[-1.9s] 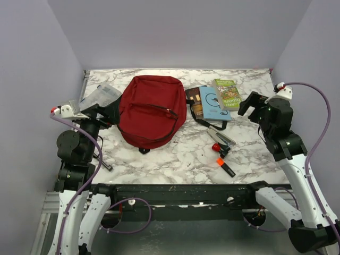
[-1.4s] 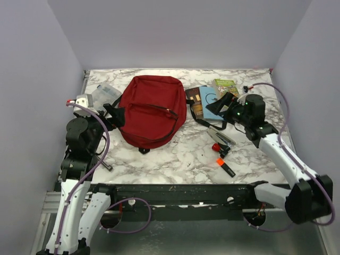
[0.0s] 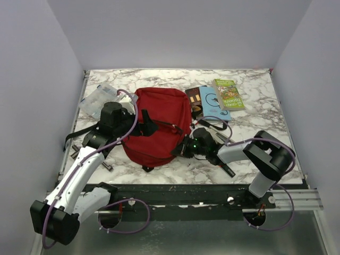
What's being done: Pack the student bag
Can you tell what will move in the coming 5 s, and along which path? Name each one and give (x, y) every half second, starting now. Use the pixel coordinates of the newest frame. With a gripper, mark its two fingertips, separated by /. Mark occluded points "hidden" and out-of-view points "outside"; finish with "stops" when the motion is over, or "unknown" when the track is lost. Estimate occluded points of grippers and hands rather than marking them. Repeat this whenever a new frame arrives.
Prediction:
red backpack: (157, 126) (157, 137) stops
robot's left gripper: (144, 125)/(158, 126) (163, 133)/(177, 134) (176, 129)/(185, 127) (183, 142)/(190, 138) (180, 140)/(186, 135) (180, 138)/(186, 134) (173, 132)/(186, 129) (158, 138)/(172, 136) (164, 154)/(174, 152) (165, 155)/(174, 153) (167, 143)/(177, 142)
robot's right gripper: (171, 153)/(171, 153) (176, 153)/(185, 156) (182, 149)/(187, 152) (184, 152)/(184, 152) (186, 151)/(186, 151) (186, 152)/(186, 152) (188, 152)/(189, 152) (183, 133)/(191, 131) (181, 137)/(187, 132) (179, 138)/(184, 133) (173, 137)/(173, 137)

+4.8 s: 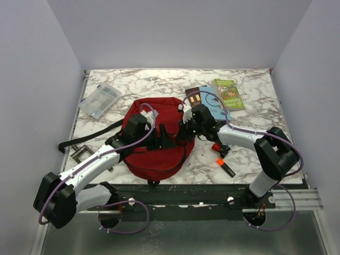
robot's left gripper: (166, 147)/(176, 145) (169, 141)/(180, 138) (173, 142)/(182, 140) (176, 145)/(183, 143) (178, 143)/(178, 143) (171, 139)/(171, 139) (140, 133)/(140, 133) (132, 133)/(134, 132) (133, 127)/(147, 120) (146, 128)/(160, 127) (146, 128)/(159, 126)
robot's right gripper: (176, 138)/(176, 138) (181, 130)/(183, 130) (192, 142)/(197, 144) (189, 142)/(195, 144) (187, 144)/(192, 146) (190, 143)/(190, 143) (193, 140)/(193, 140) (189, 137)/(194, 138) (201, 130)/(216, 133) (218, 148)/(231, 156) (221, 153)/(228, 158)

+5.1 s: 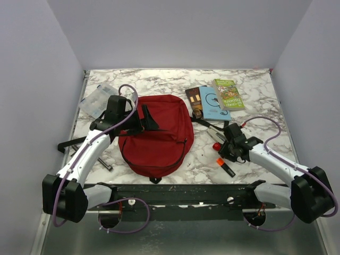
red-capped black item: (220, 149) (211, 146) (198, 137) (185, 126) (177, 129) (166, 133) (158, 133) hidden hidden hidden hidden
robot's left gripper: (144, 130)/(158, 126) (138, 128)/(150, 122) (139, 117)/(154, 121) (137, 122)/(153, 130) (139, 124)/(150, 130) (151, 123)/(151, 123) (154, 126)/(154, 126) stops
robot's right gripper: (221, 153)/(226, 156) (218, 151)/(221, 153) (200, 140)/(202, 141) (188, 130)/(190, 131) (181, 135)/(183, 136) (168, 137)/(170, 137) (159, 137)/(161, 138) (149, 126)/(156, 131) (164, 133)/(175, 134) (212, 150)/(229, 157) (214, 160)/(229, 169)

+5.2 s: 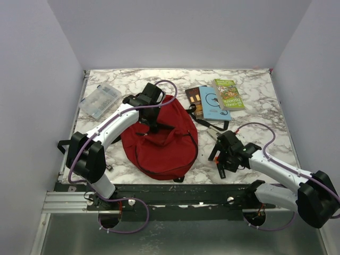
orange and black highlighter: (220, 168) (213, 163) (207, 153) (178, 145) (157, 133) (157, 127) (164, 132) stops
robot's right gripper: (210, 160)/(224, 168) (212, 162)/(215, 163) (213, 156)/(216, 157) (174, 140)/(176, 141) (157, 133)/(157, 135) (160, 124)/(161, 127) (159, 127)/(170, 133) (198, 123)/(214, 126) (220, 131)/(236, 136) (211, 139)/(225, 144) (214, 146)/(225, 148)

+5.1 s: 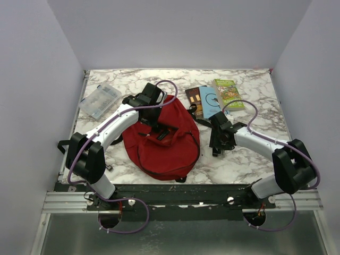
grey and black stapler: (217, 143) (215, 142) (211, 141) (211, 142) (209, 144) (212, 145) (204, 145) (179, 143) (167, 136) (163, 129) (160, 132)
robot's right gripper: (215, 146)/(224, 147) (217, 141)/(217, 141) (218, 142)/(218, 142) (212, 142)/(224, 145) (205, 140)/(221, 145) (211, 142)/(217, 144) (213, 138)/(216, 139) (175, 143)/(177, 144) (163, 132)/(165, 135) (161, 120)/(165, 127) (163, 126)/(170, 130)

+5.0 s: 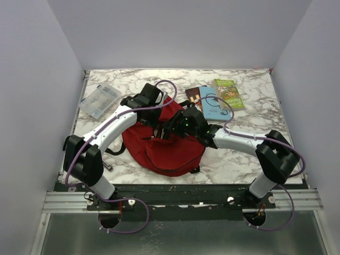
robot's left gripper: (156, 127)/(156, 127) (157, 127)/(157, 127) (157, 128)/(157, 128) (157, 128)/(159, 129) (139, 122)/(156, 126) (112, 125)/(131, 124) (109, 129)/(128, 129) (111, 129)/(130, 129) (129, 139)/(141, 135) (148, 145)/(157, 141) (149, 155)/(161, 149)
robot's right gripper: (163, 125)/(170, 130) (156, 128)/(158, 129) (164, 131)/(172, 134) (157, 131)/(164, 133) (164, 136)/(174, 131) (142, 151)/(145, 136) (144, 145)/(145, 135) (143, 138)/(143, 138) (146, 134)/(146, 134) (153, 133)/(153, 133) (153, 132)/(153, 132)

